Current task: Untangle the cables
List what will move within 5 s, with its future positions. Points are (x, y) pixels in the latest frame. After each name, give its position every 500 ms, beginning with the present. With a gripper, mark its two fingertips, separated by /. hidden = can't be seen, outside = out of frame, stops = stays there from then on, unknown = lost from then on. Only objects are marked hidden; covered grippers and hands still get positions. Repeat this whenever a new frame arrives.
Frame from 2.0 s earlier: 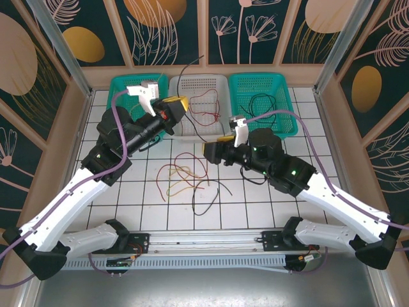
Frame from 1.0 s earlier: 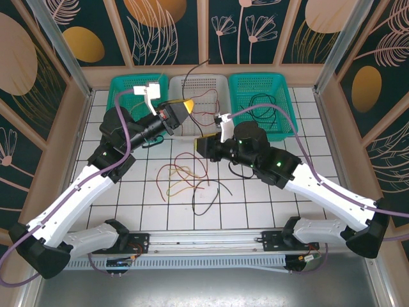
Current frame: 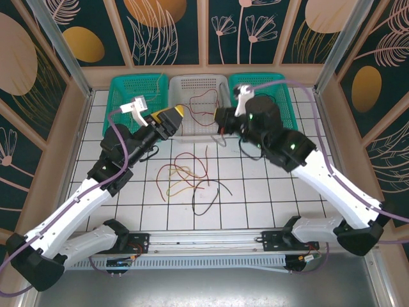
black cable: (220, 118) (242, 111) (255, 109) (256, 113) stops
red cable: (181, 173) (181, 173) (181, 173) (181, 173) (181, 173) (181, 173) (181, 173) (181, 173) (182, 176) (182, 184) (183, 184)
yellow cable: (181, 180) (181, 180) (181, 180) (181, 180) (181, 180) (181, 180) (181, 180) (181, 180) (180, 182) (177, 191) (177, 191)
robot's left gripper: (170, 109)/(180, 107) (163, 131)/(177, 127) (164, 144)/(181, 139) (165, 161)/(179, 158) (162, 159)/(173, 157) (162, 157)/(172, 155) (161, 156)/(172, 154) (160, 159)/(171, 156) (156, 161)/(168, 157) (157, 162)/(170, 158) (160, 163)/(172, 159)
robot's right gripper: (216, 111)/(216, 111) (250, 72)/(250, 72) (248, 86)/(260, 89) (216, 136)/(227, 136) (207, 160)/(214, 161) (204, 158)/(209, 158) (204, 155)/(207, 155) (194, 168)/(202, 167) (181, 173)/(189, 171) (187, 190)/(192, 188) (211, 166)/(217, 166)

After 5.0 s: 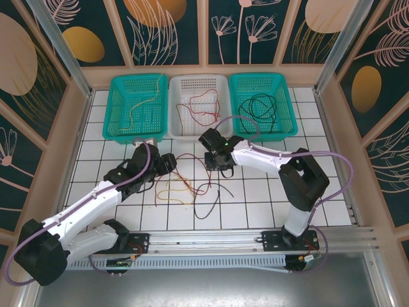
red cable: (183, 184) (183, 184) (182, 181) (183, 162) (201, 135) (204, 129) (205, 133) (199, 128) (191, 120) (188, 109) (188, 103)
robot's left gripper: (160, 163)/(172, 159) (159, 162)/(171, 158) (160, 160)/(172, 157) (175, 143)/(187, 141) (181, 119)/(194, 129) (210, 117)/(219, 131) (208, 126)/(208, 127) (205, 127)/(205, 127) (188, 103)/(188, 103) (188, 93)/(188, 93) (187, 89)/(187, 89)
robot's right gripper: (211, 166)/(217, 165) (208, 172)/(212, 171) (211, 172)/(211, 172) (203, 128)/(203, 128) (213, 96)/(213, 96) (210, 90)/(210, 90) (228, 92)/(228, 92) (226, 99)/(233, 101) (214, 140)/(227, 138) (178, 163)/(192, 156) (181, 145)/(188, 142)

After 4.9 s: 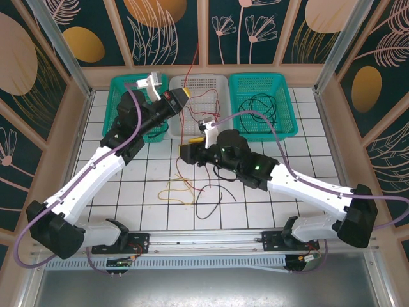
red cable: (188, 105) (190, 95) (194, 103) (198, 111) stops
red cable: (193, 171) (193, 171) (193, 171) (193, 171) (193, 171) (193, 171) (193, 171) (193, 171) (194, 167) (193, 146) (187, 133)
robot's left gripper: (187, 91)/(187, 91) (187, 83)/(188, 83) (186, 67)/(193, 64) (166, 86)/(186, 79) (149, 133)/(168, 127) (150, 153)/(164, 147) (151, 157)/(163, 151) (152, 157)/(163, 151) (153, 156)/(164, 151) (164, 145)/(175, 141) (165, 139)/(174, 136)
robot's right gripper: (179, 147)/(189, 142) (190, 134)/(190, 134) (194, 111)/(194, 111) (195, 112)/(198, 113) (194, 109)/(207, 112) (193, 169)/(203, 167) (203, 172)/(211, 171) (204, 168)/(209, 167) (207, 168)/(207, 168) (204, 150)/(204, 150) (204, 135)/(204, 135)

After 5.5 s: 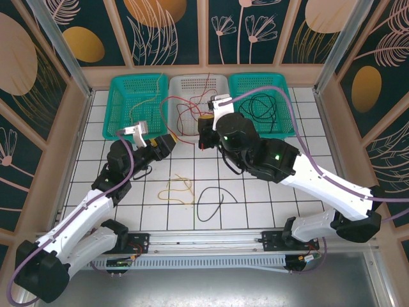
red cable: (181, 119) (180, 118) (181, 120) (180, 125) (181, 129) (183, 131) (182, 130) (183, 128) (185, 124) (189, 121) (193, 94)
robot's left gripper: (166, 137)/(175, 135) (164, 124)/(173, 127) (168, 116)/(168, 116) (164, 118)/(164, 118) (170, 130)/(170, 130) (171, 131)/(171, 131) (171, 129)/(171, 129) (172, 127)/(172, 127) (172, 127)/(172, 127) (167, 140)/(167, 140) (169, 132)/(174, 132)
robot's right gripper: (201, 119)/(201, 119) (197, 119)/(197, 119) (200, 121)/(200, 121) (204, 126)/(224, 123) (194, 131)/(212, 126) (201, 123)/(210, 122) (199, 137)/(212, 134) (194, 132)/(204, 130) (197, 126)/(198, 126) (207, 92)/(207, 92) (207, 82)/(207, 82)

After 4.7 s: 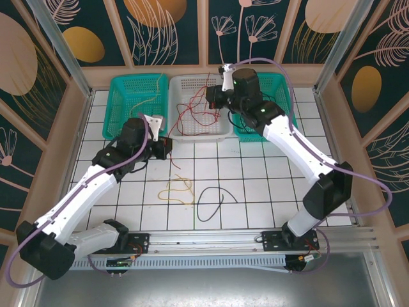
red cable: (190, 120) (194, 90) (194, 98) (196, 110) stops
black cable: (213, 202) (213, 202) (213, 202) (213, 202) (213, 202) (213, 202) (214, 203) (213, 187) (213, 147) (217, 126) (224, 128)
robot's left gripper: (170, 141)/(170, 141) (167, 120)/(178, 120) (149, 123)/(166, 120) (146, 142)/(162, 137) (146, 150)/(161, 145) (154, 154)/(166, 150) (155, 153)/(168, 149) (165, 147)/(174, 145) (185, 123)/(195, 129) (211, 124)/(221, 140) (220, 138)/(227, 150)
robot's right gripper: (207, 91)/(207, 91) (207, 71)/(207, 71) (208, 84)/(208, 84) (207, 87)/(219, 89) (207, 160)/(217, 159) (217, 200)/(225, 200) (221, 202)/(223, 203) (221, 182)/(221, 182) (217, 122)/(217, 122) (220, 107)/(220, 107) (228, 101)/(228, 101)

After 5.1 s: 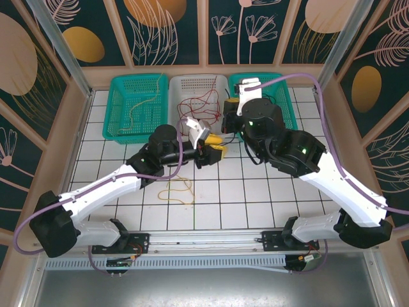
black cable: (226, 128) (233, 129) (227, 127) (250, 95) (259, 99) (259, 115) stops
yellow cable: (178, 191) (178, 191) (178, 191) (178, 191) (178, 191) (178, 191) (178, 191) (178, 191) (180, 183) (185, 165) (189, 147)
robot's left gripper: (222, 140)/(226, 148) (224, 142)/(224, 143) (207, 138)/(208, 138) (184, 137)/(198, 140) (168, 160)/(184, 157) (166, 171)/(181, 166) (164, 177)/(177, 173) (165, 180)/(173, 178) (167, 185)/(171, 184) (178, 158)/(178, 158) (182, 139)/(182, 139)
robot's right gripper: (228, 101)/(228, 101) (251, 97)/(251, 97) (249, 104)/(249, 104) (268, 58)/(268, 58) (282, 56)/(282, 56) (274, 68)/(284, 73) (247, 91)/(258, 94) (222, 136)/(233, 137) (224, 135)/(235, 136) (221, 139)/(232, 139) (201, 146)/(213, 143)

